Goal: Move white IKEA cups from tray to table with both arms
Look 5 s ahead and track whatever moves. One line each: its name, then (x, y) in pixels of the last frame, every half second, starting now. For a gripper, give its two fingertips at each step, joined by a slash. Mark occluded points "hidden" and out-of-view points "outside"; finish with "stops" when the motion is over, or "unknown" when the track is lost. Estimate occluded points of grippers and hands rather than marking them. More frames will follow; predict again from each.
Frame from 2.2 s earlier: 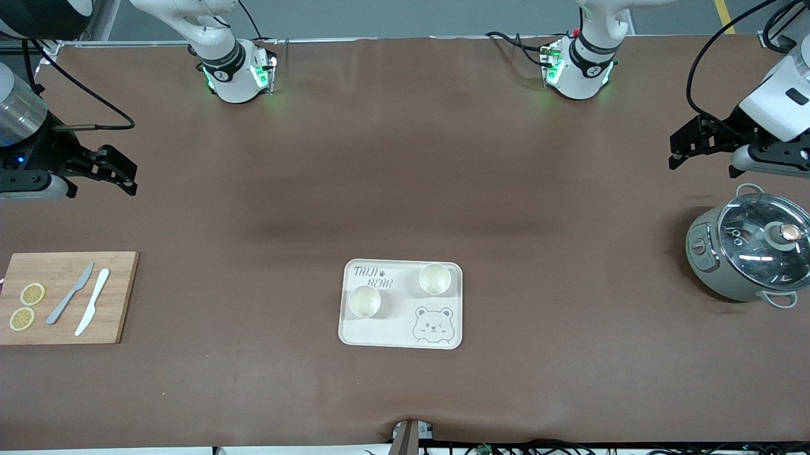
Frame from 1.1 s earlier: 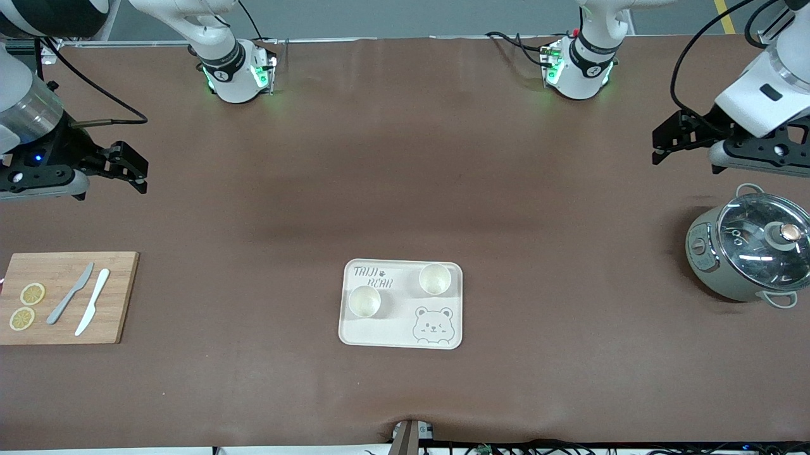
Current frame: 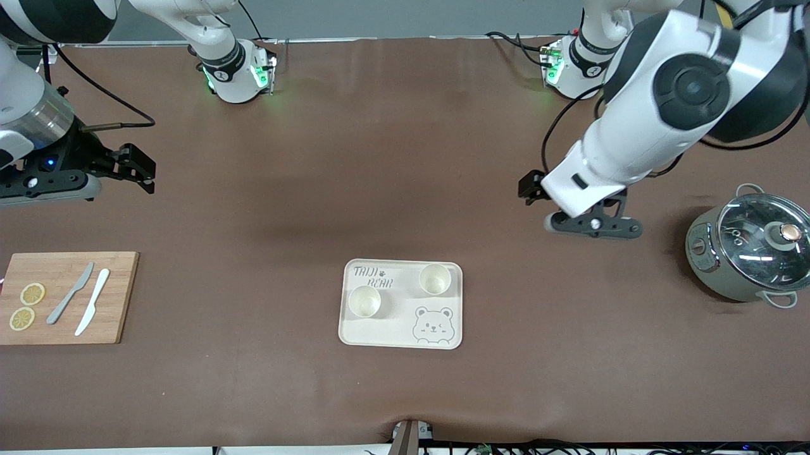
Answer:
robot's left gripper: (529, 200)/(578, 205) (482, 216)/(529, 220) (463, 232)/(508, 235) (446, 250)/(487, 253) (443, 256)/(483, 259) (439, 266)/(477, 269) (439, 270)/(474, 273) (438, 274)/(473, 278) (438, 280)/(473, 283) (434, 277)/(469, 280) (438, 278)/(462, 280)
robot's right gripper: (95, 196)/(150, 189) (98, 200)/(152, 193) (97, 201)/(152, 194) (91, 201)/(146, 195) (80, 201)/(134, 196) (82, 198)/(136, 194) (79, 195)/(133, 191) (67, 191)/(122, 188) (47, 187)/(104, 186) (42, 187)/(95, 186) (42, 187)/(95, 186)

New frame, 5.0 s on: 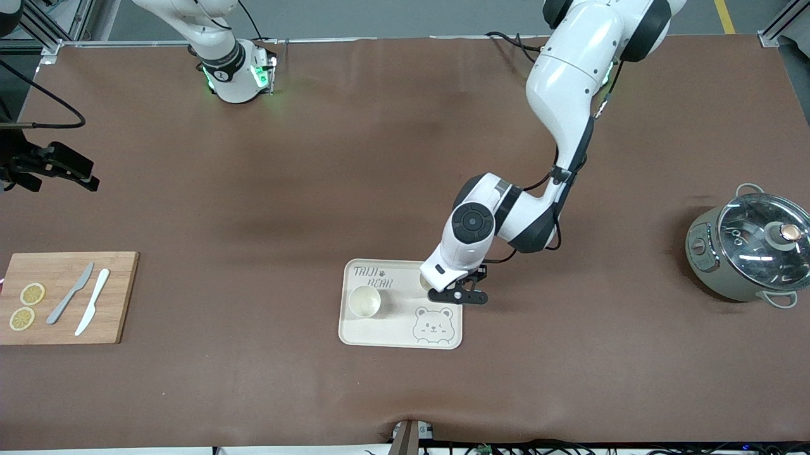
white cup: (435, 279) (435, 279) (435, 279) (437, 275) (456, 262) (505, 246) (571, 237) (608, 236) (639, 237) (655, 237) (645, 234)
robot's left gripper: (439, 279)/(461, 280) (448, 281)/(449, 281) (448, 280)/(449, 280) (450, 277)/(452, 277) (466, 264)/(467, 264) (519, 236)/(521, 236) (580, 236)/(582, 236) (674, 243)/(676, 243) (684, 249)/(686, 250) (673, 240)/(674, 240) (669, 237)/(671, 237)

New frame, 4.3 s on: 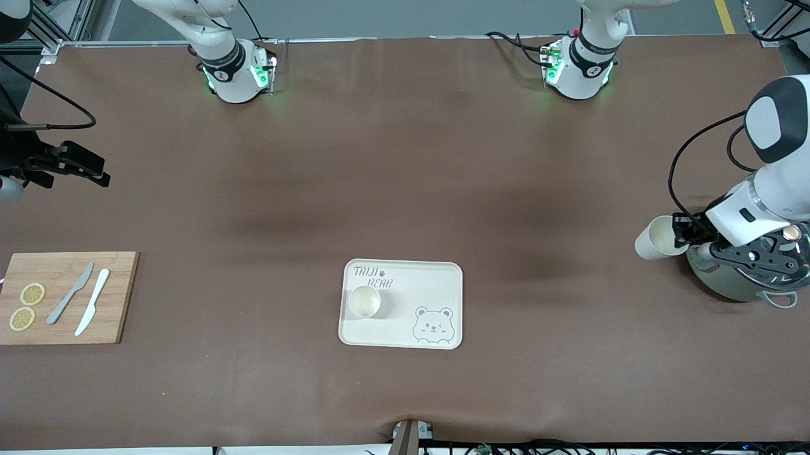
white cup: (658, 238) (649, 235) (640, 233) (633, 229) (632, 225) (616, 226) stops
robot's left gripper: (677, 244)/(679, 244) (669, 237)/(670, 237) (660, 238)/(661, 239) (646, 234)/(647, 234) (646, 229)/(647, 229) (628, 230)/(630, 231) (625, 231)/(626, 231) (624, 231)/(625, 232) (616, 230)/(630, 234) (614, 230)/(633, 234) (618, 233)/(637, 238)
robot's right gripper: (55, 183)/(107, 182) (55, 183)/(107, 182) (56, 183)/(108, 182) (58, 185)/(110, 183) (47, 194)/(104, 189) stops

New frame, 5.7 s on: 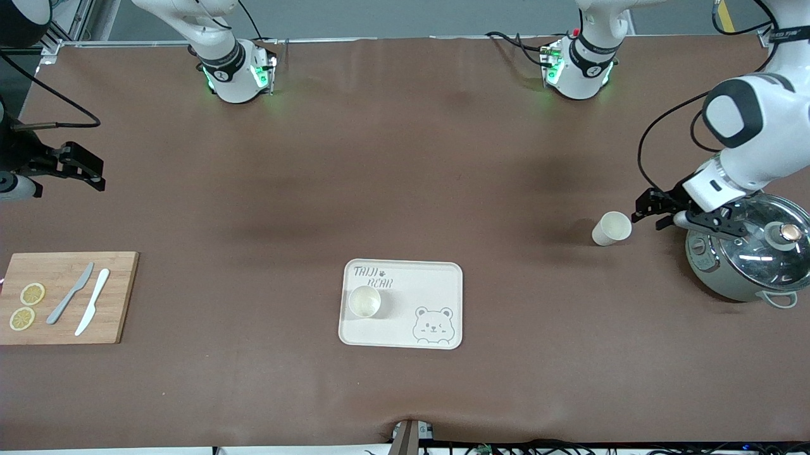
robot's left gripper: (635, 220)/(657, 227) (651, 220)/(688, 229) (667, 219)/(711, 225) (656, 211)/(705, 215) (676, 189)/(729, 194) (675, 172)/(730, 176) (663, 164)/(717, 169) (656, 163)/(709, 167) stops
robot's right gripper: (44, 192)/(101, 186) (43, 193)/(100, 187) (43, 193)/(101, 187) (108, 186)/(158, 187) (202, 201)/(249, 202) (258, 226)/(302, 232) (281, 262)/(323, 270) (292, 286)/(331, 293) (302, 295)/(341, 297) (311, 304)/(348, 305) (312, 303)/(350, 301)

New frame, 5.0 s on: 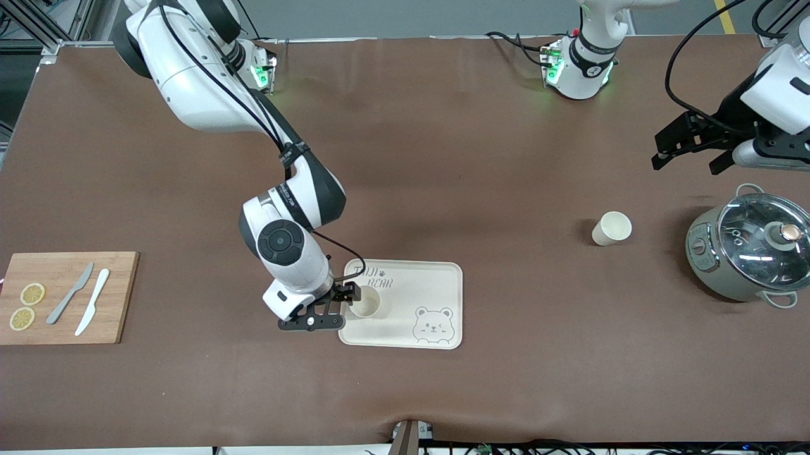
robot's right gripper: (312, 303)/(349, 301) (321, 306)/(357, 303) (321, 305)/(357, 303) (322, 304)/(358, 302) (327, 302)/(362, 298) (328, 301)/(363, 298) (331, 302)/(359, 299) (336, 302)/(355, 300) (343, 302)/(349, 302) stops

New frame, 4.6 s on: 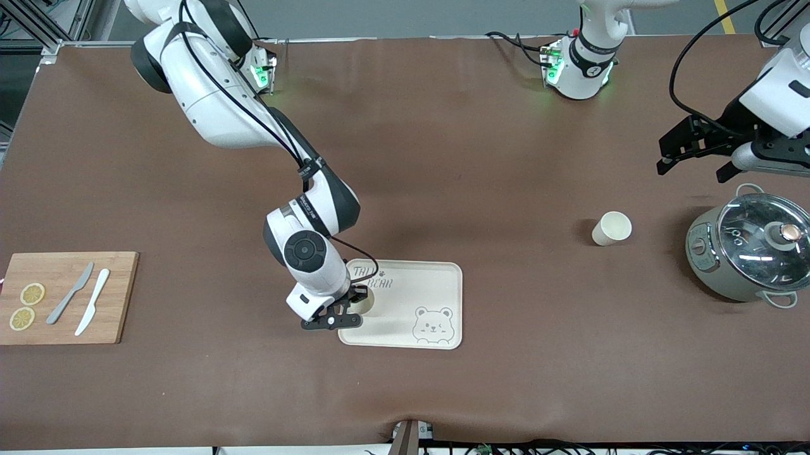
white cup: (359, 300) (358, 296) (316, 277) (193, 253) (131, 239) (115, 240) (136, 254) (162, 263) (185, 268) (197, 274) (205, 276)
robot's right gripper: (346, 303)/(347, 303) (343, 297)/(345, 297) (295, 278)/(297, 278) (174, 258)/(176, 258) (101, 242)/(103, 242) (83, 238)/(85, 238) (113, 261)/(115, 260) (153, 270)/(155, 270) (169, 270)/(170, 270) (188, 277)/(190, 277) (193, 279)/(194, 279)

